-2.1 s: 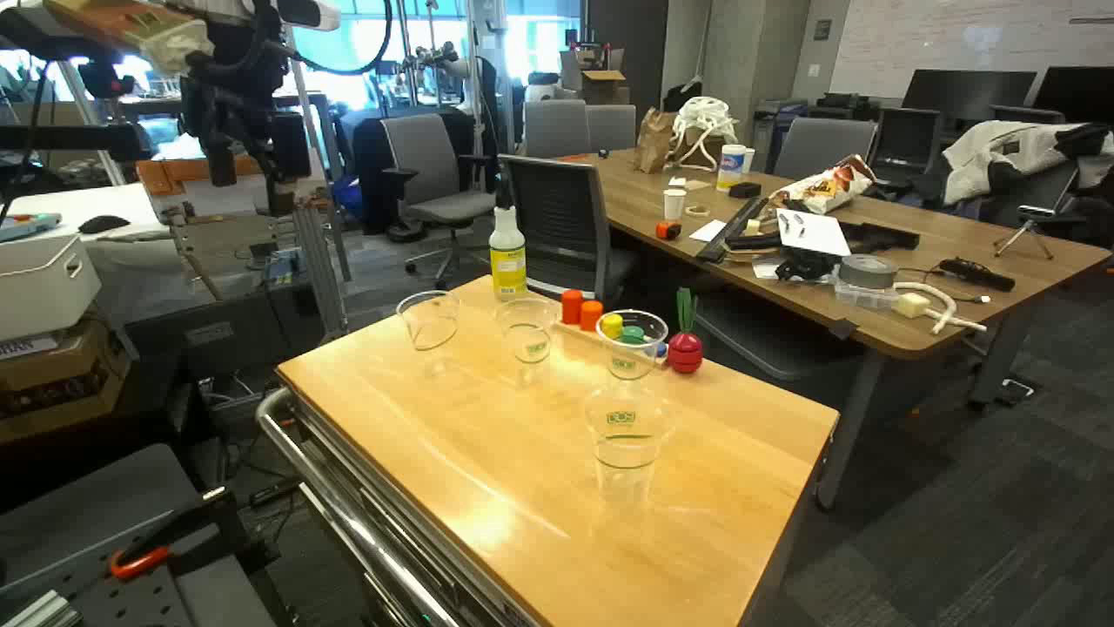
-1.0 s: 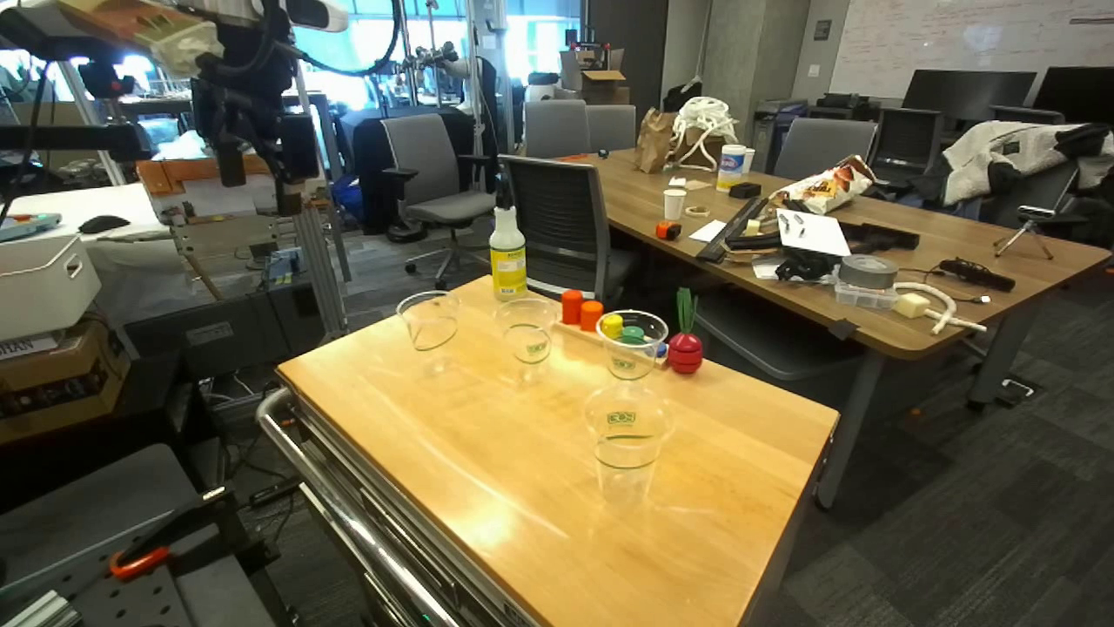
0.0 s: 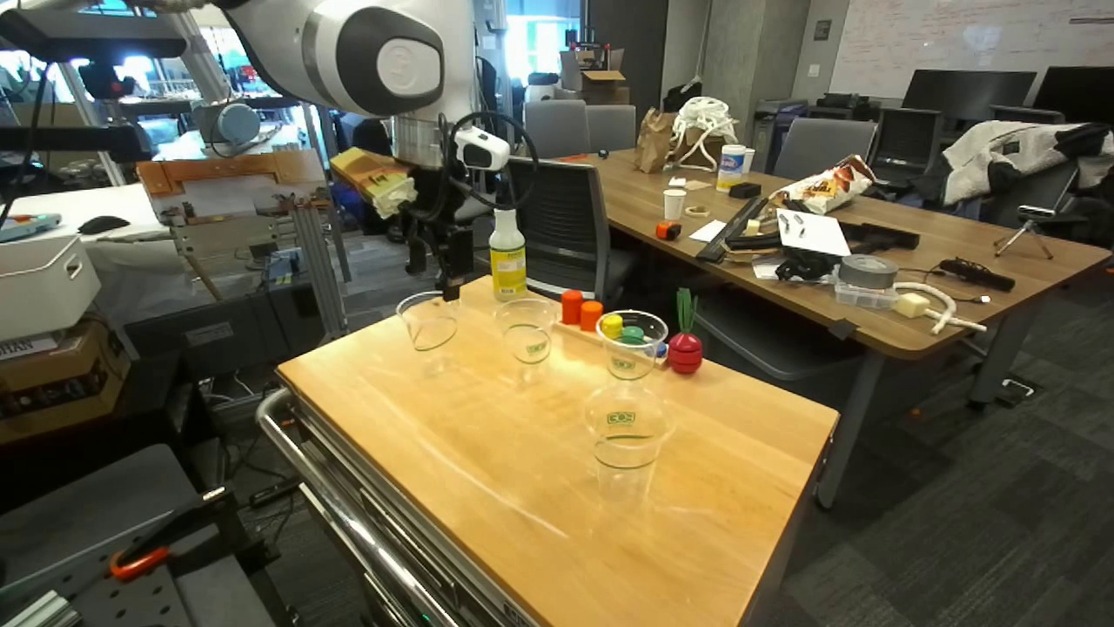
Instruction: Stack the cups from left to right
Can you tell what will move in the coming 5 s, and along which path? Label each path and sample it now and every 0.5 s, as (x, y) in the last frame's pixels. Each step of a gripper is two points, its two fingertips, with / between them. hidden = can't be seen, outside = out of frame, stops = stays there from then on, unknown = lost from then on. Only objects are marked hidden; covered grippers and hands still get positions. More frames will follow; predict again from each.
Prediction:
clear plastic cup: (430, 331) (430, 331) (438, 331) (447, 310) (456, 274) (489, 234) (517, 260) (517, 310) (519, 334) stops
gripper: (451, 298)/(419, 273) (469, 334)/(441, 310) (465, 347)/(452, 335) (452, 334)/(450, 332) (457, 301)/(455, 299) (501, 240)/(499, 238) (525, 260)/(523, 258) (522, 317)/(520, 314) (524, 331)/(518, 317) (536, 320)/(519, 285) (538, 327)/(517, 290)

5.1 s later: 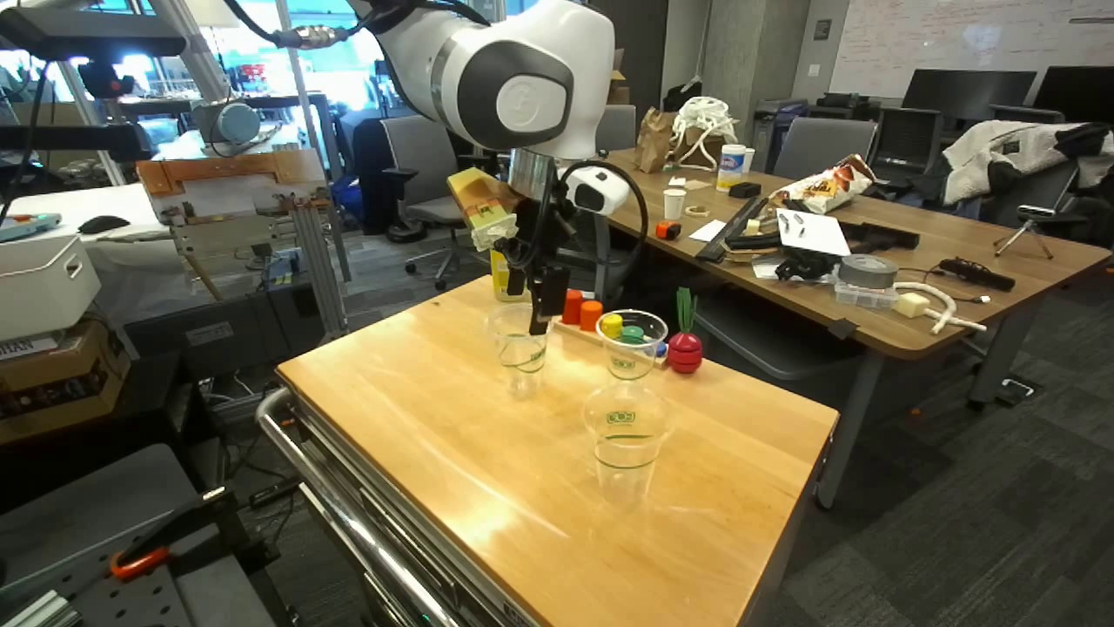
clear plastic cup: (520, 343) (519, 343) (518, 343) (523, 327) (542, 280) (565, 239) (603, 248) (627, 282) (634, 308) (631, 334) (630, 343)
clear plastic cup: (522, 348) (521, 348) (520, 348) (525, 333) (544, 286) (567, 246) (605, 254) (628, 287) (634, 313) (631, 338) (630, 347)
gripper: (537, 334)/(515, 298) (528, 363)/(507, 329) (525, 359)/(517, 346) (520, 347)/(519, 344) (524, 314)/(523, 310) (569, 238)/(567, 235) (606, 251)/(605, 247) (634, 287)/(633, 284) (634, 317)/(633, 313) (636, 328)/(633, 308) (642, 329)/(632, 283)

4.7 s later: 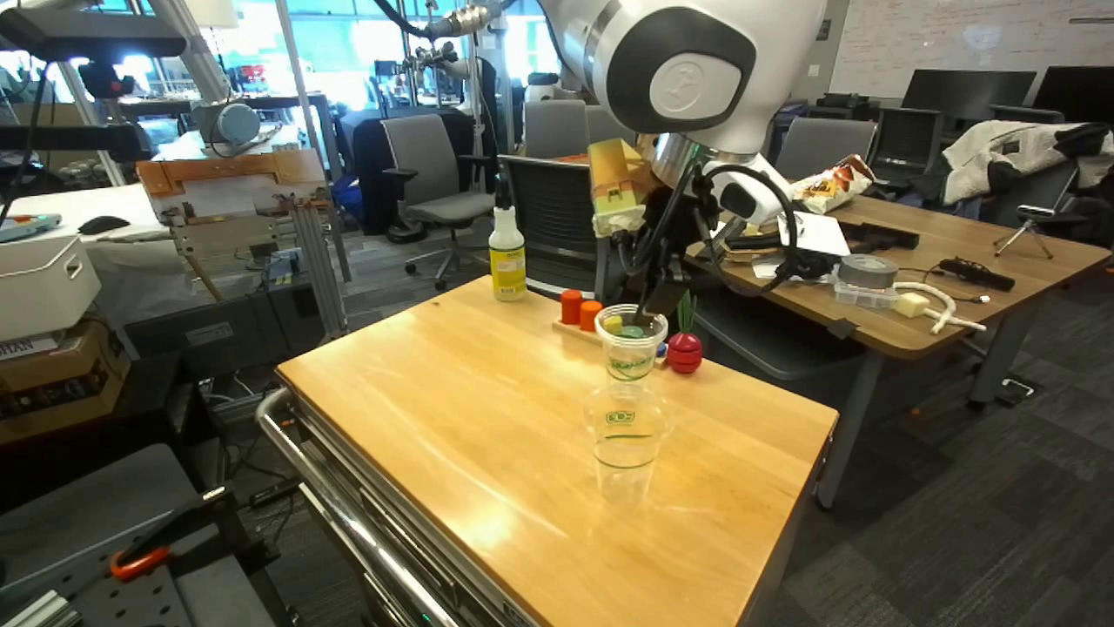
clear plastic cup: (630, 343) (630, 343) (630, 343) (626, 346) (621, 320) (617, 286) (613, 253) (548, 254) (557, 294) (601, 343) (634, 364)
clear plastic cup: (630, 347) (630, 347) (630, 347) (626, 349) (622, 324) (618, 291) (614, 258) (549, 259) (558, 299) (603, 348) (634, 369)
clear plastic cup: (630, 352) (630, 352) (630, 352) (626, 355) (622, 329) (619, 296) (616, 263) (553, 266) (560, 306) (604, 355) (634, 376)
gripper: (641, 326)/(635, 294) (636, 336)/(626, 289) (616, 376)/(608, 329) (617, 375)/(614, 352) (621, 360)/(620, 356) (626, 328)/(625, 324) (616, 265)/(615, 261) (548, 269)/(546, 264) (551, 312)/(550, 306) (601, 370)/(600, 364) (636, 373)/(634, 366)

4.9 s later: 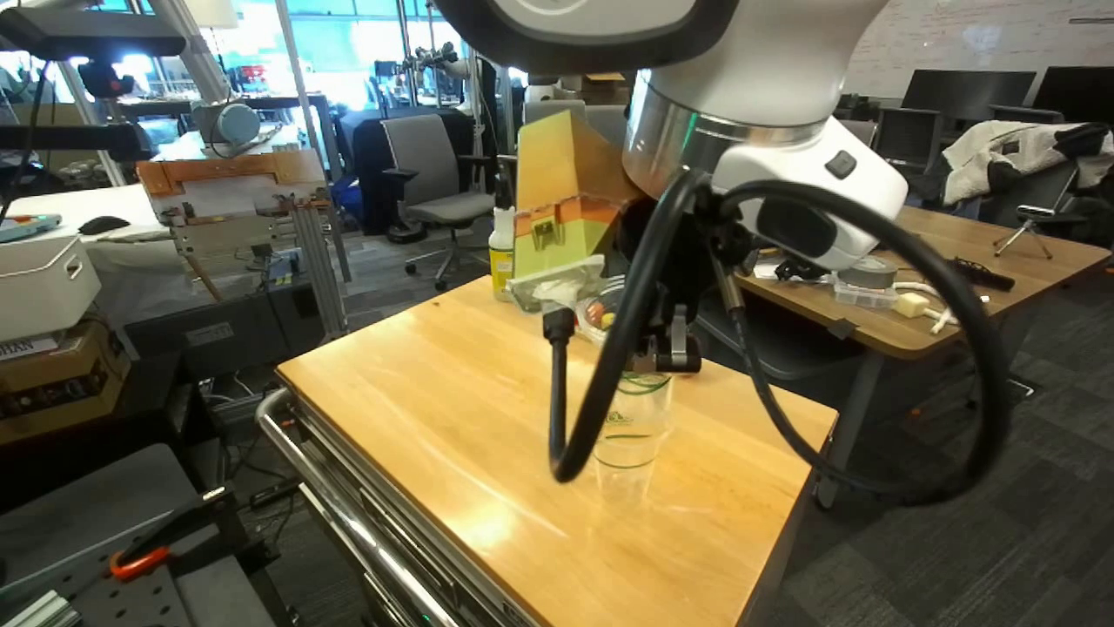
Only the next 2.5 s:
clear plastic cup: (632, 362) (650, 374) (641, 385) (631, 397) (619, 410) (603, 431)
clear plastic cup: (632, 367) (650, 379) (641, 391) (631, 403) (619, 416) (603, 436)
clear plastic cup: (632, 374) (650, 384) (641, 396) (631, 408) (619, 421) (603, 441)
clear plastic cup: (625, 442) (625, 442) (623, 442) (621, 441) (618, 442) (602, 453)
gripper: (634, 375)/(633, 368) (653, 386)/(652, 379) (649, 419)/(648, 413) (636, 422)/(634, 416) (610, 415)/(609, 409) (590, 429)/(589, 413)

